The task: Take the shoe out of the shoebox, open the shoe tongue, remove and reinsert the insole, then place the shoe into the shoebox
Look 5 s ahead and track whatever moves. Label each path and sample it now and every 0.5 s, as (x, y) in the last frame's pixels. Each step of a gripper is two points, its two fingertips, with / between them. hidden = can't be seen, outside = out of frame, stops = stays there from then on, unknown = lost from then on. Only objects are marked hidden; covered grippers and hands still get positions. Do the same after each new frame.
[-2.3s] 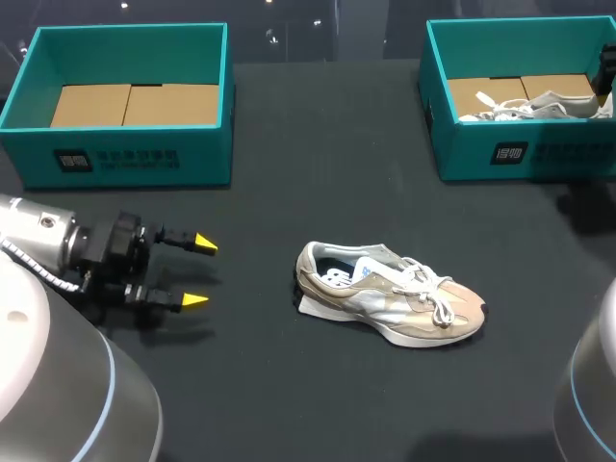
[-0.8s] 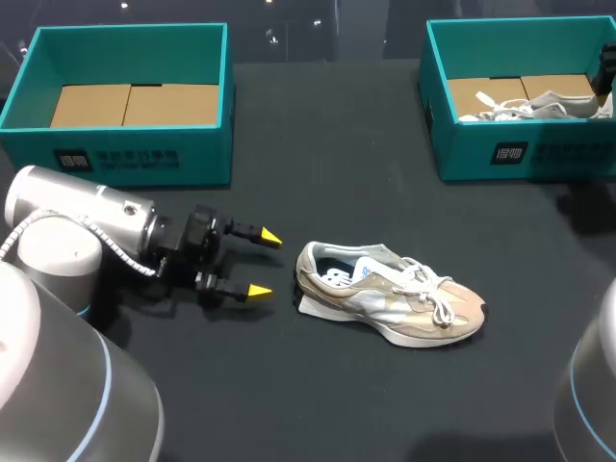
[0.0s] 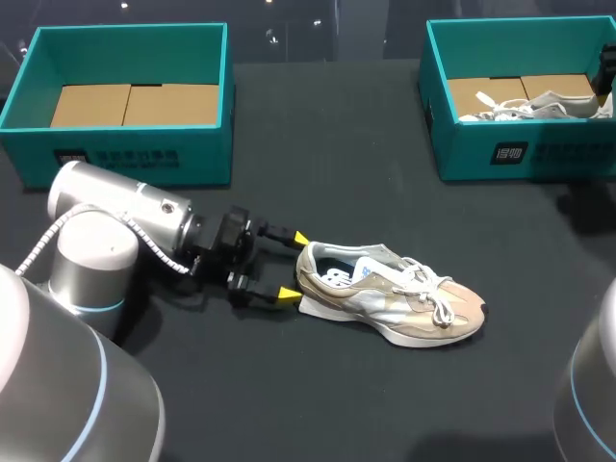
beige sneaker: (387, 296) (387, 296) (386, 293) (384, 289) (383, 286) (378, 284) stops
black insole with white logo: (387, 300) (387, 300) (386, 296) (384, 292) (383, 288) (379, 286) stops
robot's left gripper: (311, 254)/(300, 296) (325, 259)/(313, 300) (338, 263)/(327, 305) (343, 266)/(334, 303) (333, 266)/(330, 304) (324, 267)/(325, 306) stops
robot's right gripper: (601, 105)/outside (601, 105)/outside (601, 105)/outside (601, 105)/outside (601, 105)/outside (601, 105)/outside (601, 105)/outside (566, 108)/outside (502, 146)/(560, 145) (466, 170)/(524, 170) (430, 195)/(490, 197)

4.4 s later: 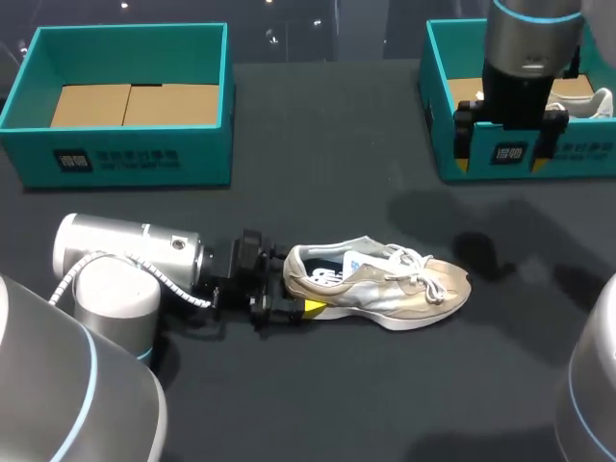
robot's right gripper: (465, 170)/(524, 171) (444, 183)/(503, 185) (390, 232)/(451, 235) (386, 241)/(445, 247) (354, 255)/(410, 260) (337, 261)/(393, 261) (329, 268)/(382, 263) (344, 274)/(394, 262) (364, 275)/(412, 259) (370, 270)/(416, 257) (386, 263)/(395, 261)

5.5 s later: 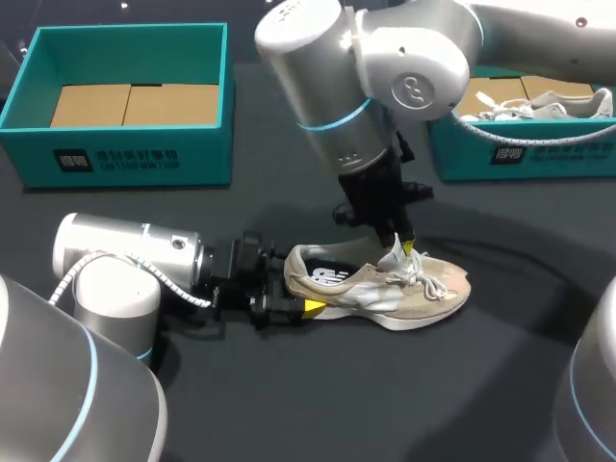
robot's right gripper: (402, 256)/(404, 256) (419, 253)/(421, 252) (444, 254)/(452, 252) (438, 267)/(484, 258) (445, 244)/(485, 235) (402, 223)/(427, 209) (380, 222)/(381, 222) (355, 229)/(355, 229) (338, 246)/(338, 246) (327, 261)/(327, 261) (331, 267)/(331, 267)

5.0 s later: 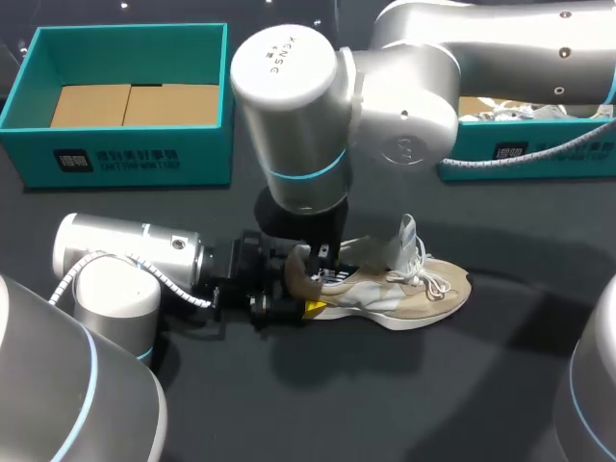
black insole with white logo: (377, 286) (377, 286) (377, 286) (377, 286) (379, 284) (381, 282) (384, 280) (386, 275) (368, 271) (347, 267) (343, 266)
robot's right gripper: (331, 267)/(331, 267) (335, 273)/(335, 273) (358, 272)/(358, 271) (363, 285)/(367, 270) (367, 294)/(369, 282) (370, 292)/(371, 290) (379, 277)/(380, 275) (386, 265)/(386, 263) (360, 261)/(360, 259) (339, 254)/(339, 253) (342, 262)/(339, 239)

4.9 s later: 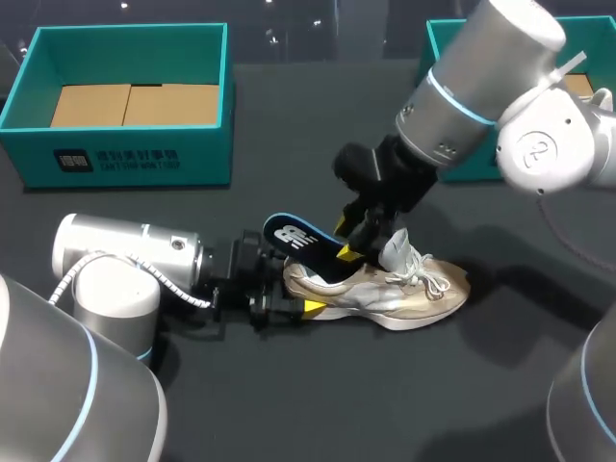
black insole with white logo: (343, 266) (343, 266) (343, 266) (341, 264) (331, 259) (323, 250) (334, 236) (346, 221) (360, 210) (387, 213) (404, 220)
robot's right gripper: (341, 261)/(339, 242) (335, 261)/(334, 243) (325, 262)/(326, 247) (321, 264)/(322, 251) (306, 252)/(306, 250) (289, 244)/(288, 242) (288, 220)/(288, 218) (306, 204)/(305, 202) (345, 199)/(344, 197) (379, 196)/(378, 194) (393, 205)/(392, 203)

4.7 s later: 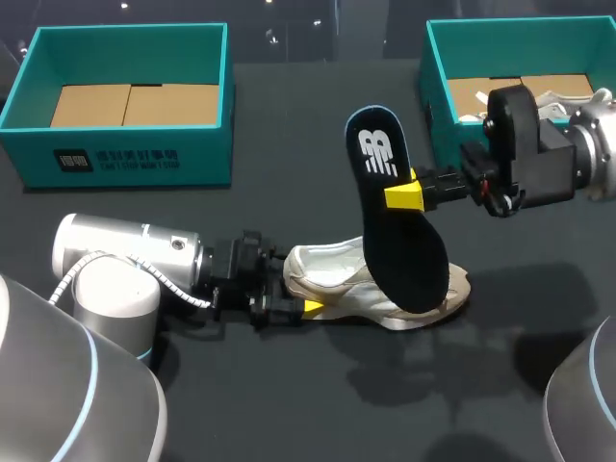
black insole with white logo: (398, 214) (408, 224) (418, 235) stops
robot's left gripper: (324, 268)/(324, 306) (324, 268)/(324, 306) (326, 267)/(326, 305) (319, 265)/(317, 308) (309, 262)/(305, 304) (297, 260)/(297, 299) (290, 258)/(293, 295) (296, 249)/(296, 286) (301, 256)/(303, 296) (312, 235)/(315, 274) (337, 231)/(342, 269)
robot's right gripper: (384, 200)/(384, 198) (397, 213)/(397, 211) (406, 219)/(406, 218) stops

